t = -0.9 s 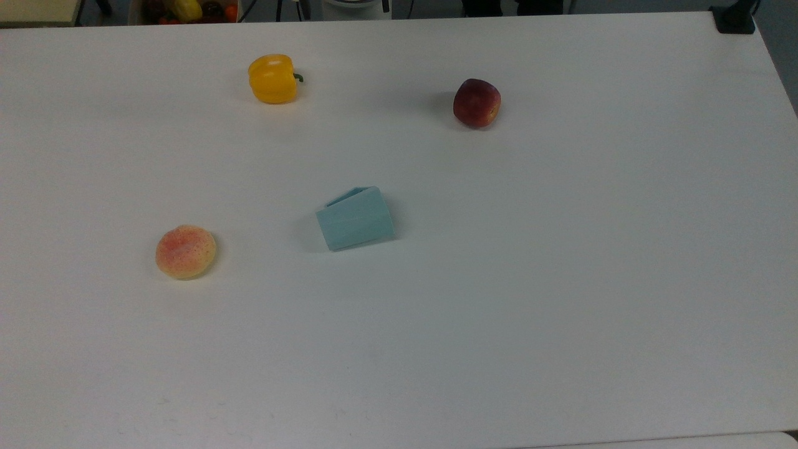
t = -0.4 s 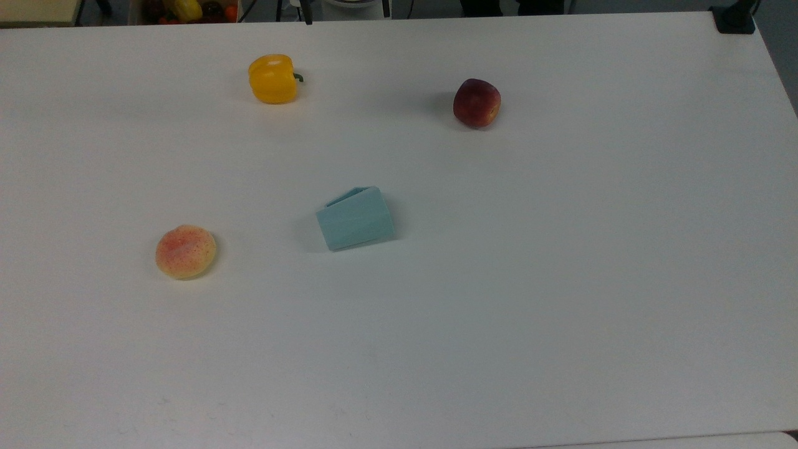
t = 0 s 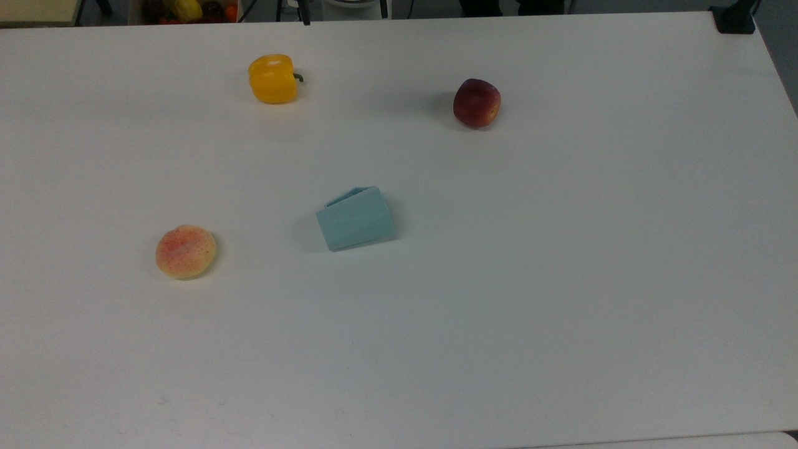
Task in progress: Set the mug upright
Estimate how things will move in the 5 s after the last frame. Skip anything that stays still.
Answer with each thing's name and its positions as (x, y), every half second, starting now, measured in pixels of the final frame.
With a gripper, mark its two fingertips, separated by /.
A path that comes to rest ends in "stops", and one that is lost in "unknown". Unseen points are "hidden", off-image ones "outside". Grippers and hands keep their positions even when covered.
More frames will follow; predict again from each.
teal faceted mug: (355, 220) (355, 220) (355, 220) (355, 220) (355, 220) (355, 220) (355, 220) (355, 220) (355, 220) (355, 220) (328, 222)
robot gripper: (307, 25)/(384, 19) (307, 26)/(384, 20) (306, 27)/(383, 20) (305, 27)/(382, 20) (304, 27)/(381, 20) (301, 26)/(378, 21) (336, 42)/(410, 40) (373, 121)/(435, 127) (373, 178)/(426, 187) (349, 205)/(398, 215) (302, 215)/(350, 226)

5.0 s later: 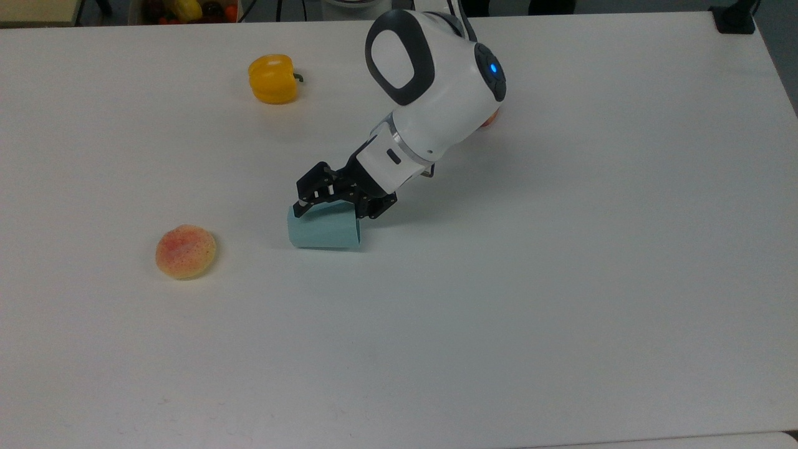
teal faceted mug: (325, 222) (318, 221) (334, 211) (368, 192) (412, 179) (433, 192) (429, 203) stops
robot gripper: (297, 216)/(345, 227) (299, 223)/(317, 226) (311, 215)/(322, 216) (341, 200)/(349, 199) (384, 195)/(392, 192) (406, 217)/(414, 211) (405, 228)/(413, 222) (387, 233)/(434, 203) outside outside outside

